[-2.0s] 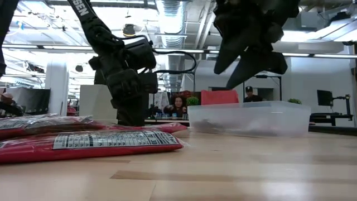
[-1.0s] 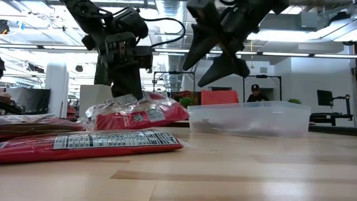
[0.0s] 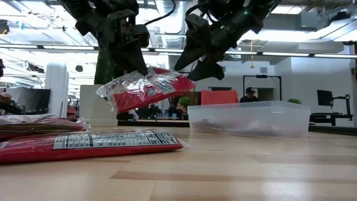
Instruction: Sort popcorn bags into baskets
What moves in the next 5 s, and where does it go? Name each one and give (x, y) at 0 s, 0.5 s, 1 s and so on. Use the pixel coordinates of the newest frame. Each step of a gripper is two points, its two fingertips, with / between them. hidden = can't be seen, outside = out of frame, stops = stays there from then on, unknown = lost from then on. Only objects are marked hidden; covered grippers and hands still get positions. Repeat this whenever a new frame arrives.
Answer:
red popcorn bag: (145, 89) (151, 85) (161, 82) (180, 69) (250, 77) (265, 97) (269, 108) (260, 122) (258, 125) stops
red popcorn bag: (51, 125) (51, 125) (51, 125) (51, 125) (51, 125) (51, 125) (51, 125) (51, 125) (51, 125) (55, 125) (66, 126)
robot's left gripper: (147, 73)/(147, 73) (152, 69)/(152, 69) (158, 63)/(158, 63) (159, 63)/(160, 56) (157, 66)/(159, 46) (161, 62)/(163, 42) (161, 64)/(164, 44) (117, 84)/(121, 72) (63, 110)/(67, 105) (48, 126)/(54, 123) (50, 142)/(51, 140)
robot's right gripper: (176, 69)/(185, 83) (175, 63)/(181, 78) (178, 69)/(178, 71) (195, 58)/(195, 58) (256, 61)/(256, 61) (268, 84)/(268, 84) (270, 91)/(271, 95) (260, 79)/(264, 90) (263, 75)/(267, 85) (256, 70)/(259, 81) (258, 70)/(259, 80)

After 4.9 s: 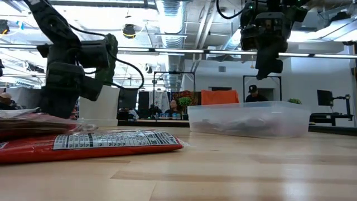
red popcorn bag: (59, 125) (94, 128) (126, 102) (159, 76) (169, 68) (173, 64) (176, 63) (212, 75) (223, 89) (223, 104) (223, 112)
robot's left gripper: (44, 140)/(46, 136) (94, 127)/(94, 127) (141, 91)/(141, 91) (163, 62)/(163, 62) (169, 57)/(169, 57) (173, 52)/(173, 52) (173, 52)/(173, 50) (163, 63)/(169, 50) (162, 65)/(168, 52) stops
robot's right gripper: (257, 69)/(259, 79) (233, 54)/(236, 66) (216, 47)/(220, 60) (197, 55)/(202, 68) (192, 51)/(197, 65) (193, 53)/(197, 63) (196, 53)/(196, 54) (226, 62)/(226, 62) (239, 76)/(239, 76) (233, 89)/(233, 90) (234, 92)/(237, 98)

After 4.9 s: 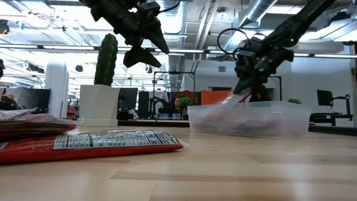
red popcorn bag: (223, 110) (224, 122) stops
red popcorn bag: (20, 119) (20, 119) (20, 119) (28, 118) (52, 115) (104, 103) (144, 84) (156, 72) (167, 61) (172, 57) (206, 65)
red popcorn bag: (16, 127) (16, 127) (16, 127) (24, 126) (43, 125) (60, 125) (55, 126) stops
red popcorn bag: (79, 146) (79, 146) (79, 146) (82, 146) (98, 147) (119, 147) stops
robot's left gripper: (162, 66)/(168, 53) (101, 82)/(101, 70) (38, 106)/(15, 94) outside (28, 137)/(28, 137) (114, 99)/(114, 99) (152, 64)/(152, 64) (162, 52)/(162, 52) (165, 48)/(165, 48) (169, 48)/(169, 48) (164, 46)/(166, 43)
robot's right gripper: (233, 94)/(235, 99) (238, 82)/(242, 87) (231, 72)/(234, 78) (231, 71)/(233, 77) (228, 68)/(230, 74) (214, 53)/(217, 63) (199, 44)/(203, 54) (196, 39)/(200, 50) (193, 41)/(197, 52) (189, 50)/(190, 55) (211, 60)/(211, 60)

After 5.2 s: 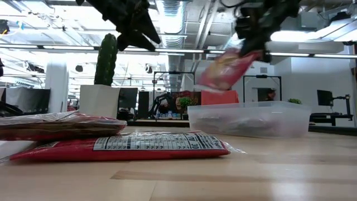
red popcorn bag: (229, 70) (265, 85) (261, 97) (258, 108) (254, 119) stops
red popcorn bag: (55, 126) (55, 126) (55, 126) (55, 126) (55, 126) (59, 127) (86, 128) (135, 126) (155, 118) (162, 113) (166, 111)
red popcorn bag: (120, 147) (120, 147) (120, 147) (120, 147) (120, 147) (128, 148) (162, 152) stops
robot's left gripper: (156, 49)/(160, 43) (152, 52)/(156, 45) (144, 59)/(148, 50) (96, 93)/(95, 82) (64, 114)/(60, 106) (68, 137)/(61, 133) (71, 159)/(67, 158) (109, 132)/(109, 132) (138, 101)/(138, 101) (150, 88)/(150, 88) (156, 82)/(156, 82)
robot's right gripper: (237, 57)/(237, 58) (273, 70)/(273, 70) (275, 89)/(280, 98) (271, 86)/(278, 96) (269, 82)/(276, 91) (266, 78)/(272, 88) (258, 70)/(263, 81) (238, 45)/(239, 60) (205, 59)/(207, 75) (189, 79)/(191, 94) (173, 91)/(175, 104)

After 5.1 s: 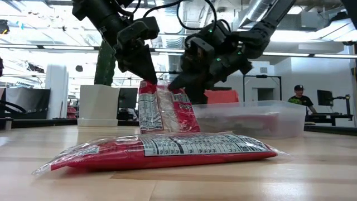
red popcorn bag: (167, 111) (161, 105) (191, 79) (213, 89) (218, 100) (219, 107) (219, 114) stops
red popcorn bag: (162, 152) (162, 152) (162, 152) (162, 152) (162, 152) (162, 152) (162, 152) (166, 155) (174, 159) (190, 160) (202, 149)
robot's left gripper: (156, 82)/(156, 82) (159, 76)/(159, 76) (150, 27)/(153, 25) (143, 38)/(148, 35) (143, 38)/(148, 35) (141, 41)/(146, 38) (139, 54)/(141, 48) (139, 132)/(140, 127) (139, 154)/(145, 145) (127, 169)/(132, 171) (136, 183)/(136, 183)
robot's right gripper: (169, 88)/(171, 101) (168, 82)/(168, 83) (198, 60)/(199, 60) (223, 75)/(223, 75) (222, 89)/(224, 93) (228, 88)/(235, 97) (237, 81)/(242, 85) (243, 73)/(247, 79) (251, 52)/(254, 61) (259, 43)/(262, 53) (261, 40)/(264, 50)

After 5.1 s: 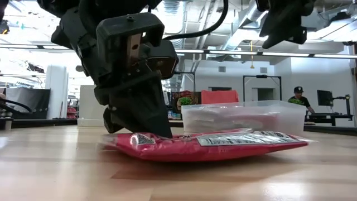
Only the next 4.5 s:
red popcorn bag: (204, 146) (179, 132) (156, 119) (148, 114) (148, 113) (151, 113) (151, 114) (164, 103) (215, 84) (257, 85)
robot's left gripper: (139, 177)/(140, 177) (148, 125)/(148, 125) (144, 92)/(144, 92) (142, 85)/(142, 85) (144, 84)/(144, 84) (147, 85)/(147, 85) (147, 85)/(147, 85) (153, 72)/(153, 72) (149, 27)/(152, 23) (146, 38)/(149, 35)
robot's right gripper: (262, 38)/(265, 49) (256, 38)/(258, 55) (217, 49)/(220, 72) (206, 59)/(206, 74) (203, 61)/(202, 74) (192, 84)/(191, 97) (194, 98)/(192, 107) (197, 96)/(196, 96) (236, 58)/(236, 59) (279, 60)/(279, 60)

